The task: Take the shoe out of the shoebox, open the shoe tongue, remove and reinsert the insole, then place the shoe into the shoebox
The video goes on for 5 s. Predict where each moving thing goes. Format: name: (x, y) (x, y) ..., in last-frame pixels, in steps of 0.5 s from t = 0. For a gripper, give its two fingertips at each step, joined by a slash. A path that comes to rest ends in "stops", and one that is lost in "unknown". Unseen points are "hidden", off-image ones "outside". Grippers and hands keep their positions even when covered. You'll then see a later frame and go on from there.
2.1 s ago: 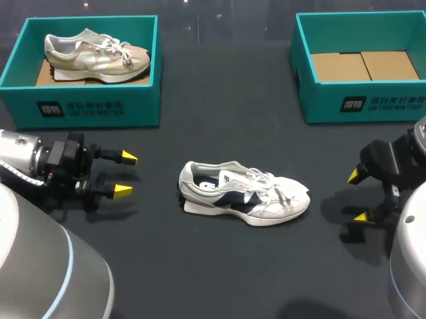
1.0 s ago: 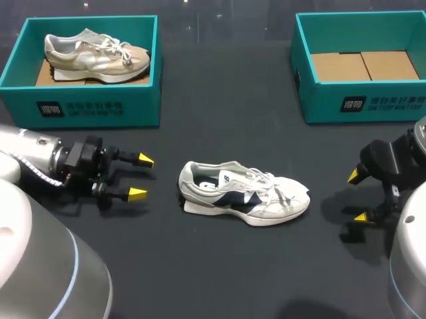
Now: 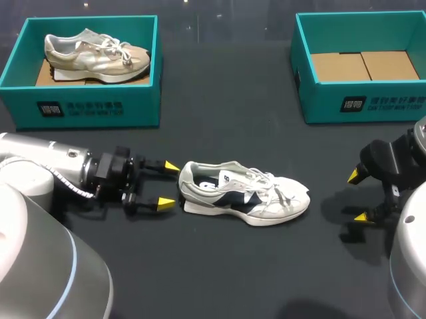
robot's left gripper: (178, 175)/(174, 203) (186, 178)/(181, 205) (194, 178)/(189, 205) (194, 175)/(190, 202) (197, 176)/(190, 202) (203, 178)/(195, 204) (204, 176)/(196, 202) (209, 179)/(202, 205) (211, 180)/(205, 206) stops

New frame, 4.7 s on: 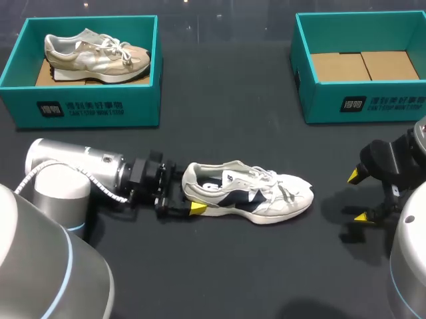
robot's right gripper: (358, 221)/(351, 187) (358, 221)/(351, 187) (350, 214)/(349, 182) (299, 194)/(317, 170) (267, 183)/(301, 171) (228, 179)/(269, 177) (212, 182)/(253, 178) (213, 182)/(251, 175) (218, 184)/(254, 176) (223, 187)/(257, 179) (239, 183)/(260, 179)

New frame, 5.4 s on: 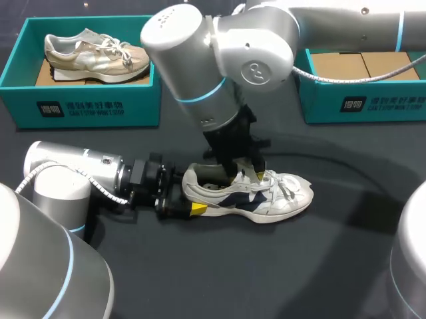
robot's right gripper: (243, 183)/(259, 180) (255, 175)/(257, 174) (264, 173)/(265, 173) (283, 179)/(284, 179) (285, 187)/(293, 186) (280, 191)/(315, 188) (283, 173)/(321, 164) (255, 154)/(289, 133) (222, 143)/(229, 133) (219, 145)/(219, 144) (217, 161)/(217, 161)

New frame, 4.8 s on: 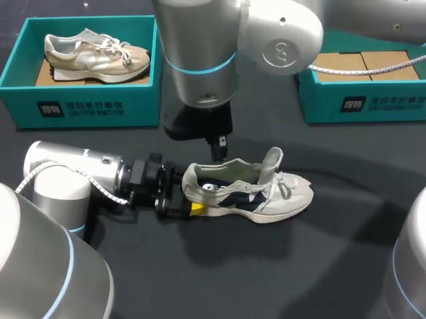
robot's right gripper: (220, 162)/(220, 162) (211, 173)/(211, 173) (212, 183)/(212, 183) (219, 187)/(219, 186) (227, 189)/(227, 189) (244, 193)/(243, 186) (246, 200)/(244, 187) (244, 203)/(243, 193) (245, 203)/(244, 192) (244, 198)/(244, 197) (242, 196)/(242, 195)

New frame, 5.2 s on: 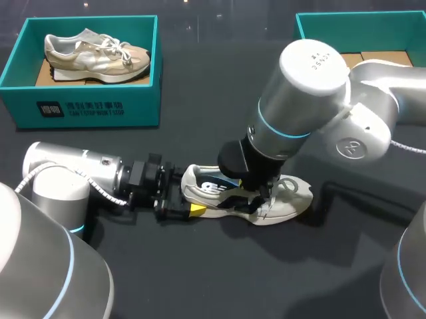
black insole with blue edge: (248, 194) (248, 191) (245, 187) (243, 183) (231, 181) (222, 179) stops
robot's right gripper: (243, 191)/(243, 190) (245, 185)/(245, 184) (250, 177)/(250, 176) (241, 173)/(240, 172) (222, 170)/(221, 170) (222, 175)/(215, 167) (225, 176)/(216, 161) (229, 183)/(211, 154) (211, 177)/(205, 161) (206, 180)/(203, 168) (202, 175)/(200, 165)

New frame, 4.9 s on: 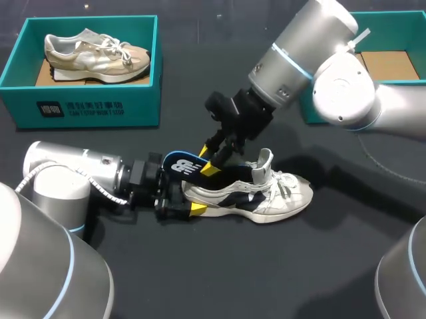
black insole with blue edge: (221, 178) (219, 177) (212, 173) (202, 164) (198, 154) (201, 136) (206, 120) (211, 104) (237, 94) (257, 93) (282, 100)
robot's right gripper: (203, 175)/(201, 165) (197, 175)/(196, 169) (191, 171)/(190, 170) (181, 160)/(181, 159) (176, 150)/(176, 148) (181, 132)/(180, 130) (179, 105)/(178, 104) (192, 99)/(192, 97) (222, 87)/(222, 86) (248, 77)/(247, 75) (268, 78)/(268, 76)

